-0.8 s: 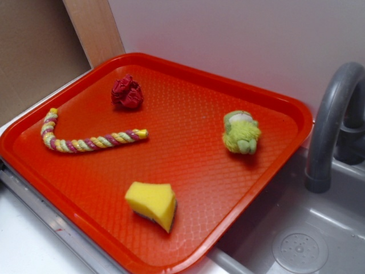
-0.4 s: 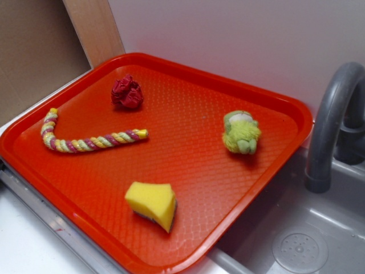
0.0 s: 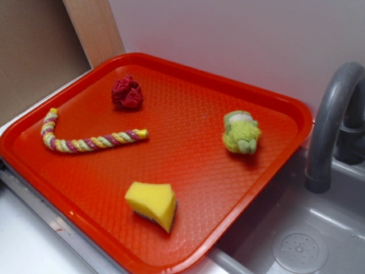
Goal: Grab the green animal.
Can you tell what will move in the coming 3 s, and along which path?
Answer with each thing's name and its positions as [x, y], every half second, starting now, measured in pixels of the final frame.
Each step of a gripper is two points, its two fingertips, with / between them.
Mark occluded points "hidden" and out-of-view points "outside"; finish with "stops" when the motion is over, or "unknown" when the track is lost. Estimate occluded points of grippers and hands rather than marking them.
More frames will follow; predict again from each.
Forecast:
green plush animal: [241, 132] [241, 132] [241, 132] [245, 133] [249, 134] [229, 139] [169, 112]
robot's right gripper: outside [30, 27]/[65, 23] [149, 57]/[188, 45] [216, 101]/[260, 94] [235, 122]/[279, 120] [237, 127]/[269, 128] [172, 96]/[201, 97]

